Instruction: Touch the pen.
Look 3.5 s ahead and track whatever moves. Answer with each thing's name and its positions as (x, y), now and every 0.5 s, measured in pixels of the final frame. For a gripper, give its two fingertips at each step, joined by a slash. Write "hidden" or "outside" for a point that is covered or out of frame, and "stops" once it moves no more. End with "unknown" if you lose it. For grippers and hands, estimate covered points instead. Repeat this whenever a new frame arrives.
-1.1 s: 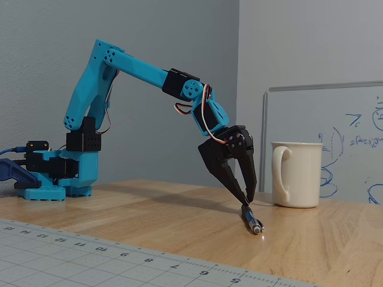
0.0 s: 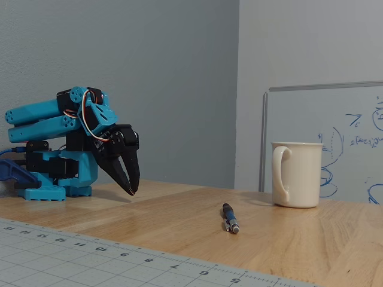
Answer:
blue and black pen: (230, 218) (230, 218) (230, 218) (230, 218) (230, 218) (227, 218) (216, 214) (219, 213)
black robot gripper: (132, 195)/(135, 193) (137, 188)/(140, 185) (189, 160)/(191, 156) (204, 176)/(207, 172) (219, 192)/(222, 188) (232, 209)/(235, 206) (234, 213)/(238, 209) (235, 209)/(238, 206)

